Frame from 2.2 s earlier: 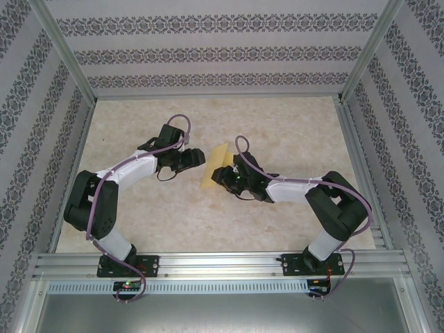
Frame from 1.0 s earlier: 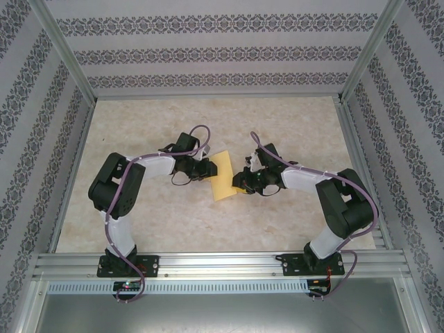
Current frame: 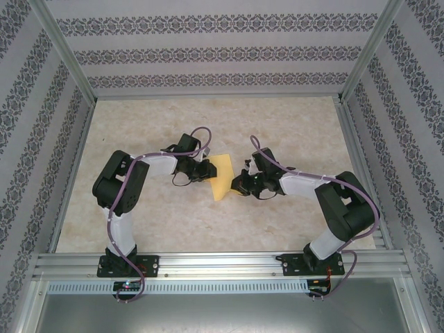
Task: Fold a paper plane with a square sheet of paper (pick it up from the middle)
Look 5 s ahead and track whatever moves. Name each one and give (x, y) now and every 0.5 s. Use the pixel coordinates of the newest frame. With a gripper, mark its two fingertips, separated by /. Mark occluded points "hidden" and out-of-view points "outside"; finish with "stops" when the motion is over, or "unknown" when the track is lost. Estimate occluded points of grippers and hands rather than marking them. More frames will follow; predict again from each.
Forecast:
robot's left gripper: (213, 177)/(216, 176) (212, 170)/(214, 169) stops
robot's right gripper: (230, 189)/(230, 189) (227, 185)/(227, 185) (219, 180)/(219, 180) (217, 180)/(217, 180) stops

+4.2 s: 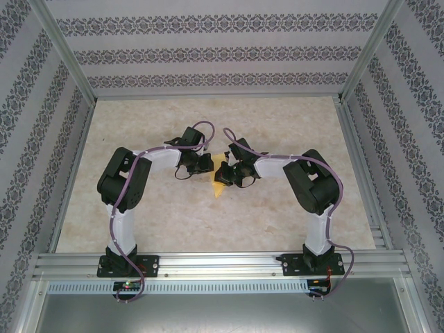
robot's left gripper: (210, 170)/(212, 170) (210, 170)/(212, 170) (210, 171)/(212, 170) (203, 165)/(206, 164) (202, 168)/(204, 167) (212, 176)/(212, 176) (213, 179)/(213, 179) (212, 179)/(212, 179) (212, 179)/(212, 179) (212, 179)/(213, 179) (220, 178)/(220, 178)

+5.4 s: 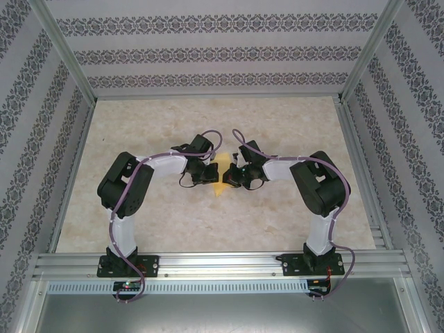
robot's left gripper: (216, 182)/(216, 182) (215, 182)/(215, 182) (215, 182)/(215, 182) (215, 182)/(215, 182) (215, 182)/(215, 182) (215, 182)/(215, 182) (215, 182)/(215, 182) (215, 182)/(215, 182) (212, 180)/(215, 180) (212, 195)/(212, 195) (212, 196)/(212, 196)
robot's right gripper: (223, 183)/(223, 183) (218, 187)/(218, 187) (218, 195)/(218, 195) (217, 196)/(218, 196) (217, 198)/(217, 198) (222, 185)/(222, 185) (222, 188)/(222, 188) (224, 183)/(224, 183) (220, 186)/(220, 186) stops

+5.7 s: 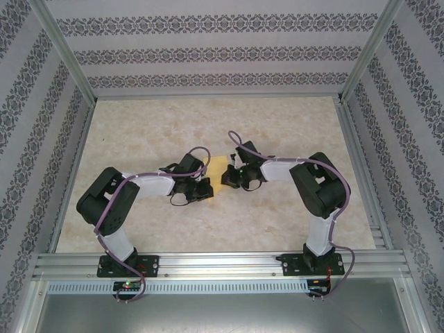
yellow paper sheet: (216, 175) (216, 175) (215, 175) (215, 175) (218, 175) (220, 176) (221, 176) (221, 176) (219, 175) (219, 175) (228, 155)
robot's left gripper: (211, 197)/(211, 197) (211, 197)/(211, 197) (211, 197)/(211, 197) (210, 200)/(210, 200) (206, 199)/(207, 199) (211, 187)/(211, 187) (209, 184)/(209, 184) (207, 185)/(207, 185) (204, 184)/(204, 184) (192, 176)/(199, 175) (190, 164)/(205, 163)
robot's right gripper: (222, 184)/(222, 184) (231, 171)/(232, 171) (216, 186)/(217, 186) (217, 185)/(217, 185) (219, 186)/(219, 186) (224, 172)/(228, 175) (228, 172)/(235, 177) (223, 176)/(230, 180) (220, 175)/(225, 179) (220, 177)/(220, 178) (227, 158)/(227, 158)

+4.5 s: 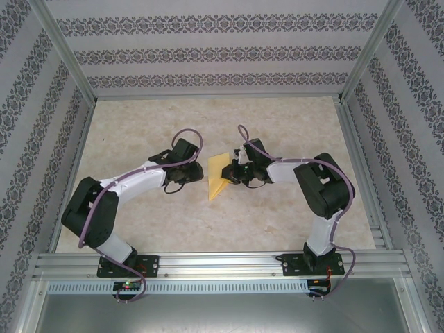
yellow paper sheet: (219, 175) (228, 155) (225, 168) (225, 176) (226, 177) (228, 178) (231, 179) (234, 180) stops
robot's left gripper: (193, 176)/(199, 175) (190, 165)/(205, 163) (200, 167)/(213, 172) (212, 176)/(219, 185) (214, 178)/(217, 183) (216, 178)/(217, 179) (219, 182)/(219, 182) (224, 184)/(224, 185) (224, 187)/(224, 187) (224, 187)/(225, 187) (220, 185)/(224, 185)
robot's right gripper: (220, 177)/(220, 178) (227, 158)/(227, 158) (227, 166)/(227, 166) (222, 168)/(222, 168) (223, 169)/(223, 170) (221, 167)/(224, 170) (232, 161)/(241, 170) (234, 172)/(244, 177) (231, 175)/(240, 179) stops

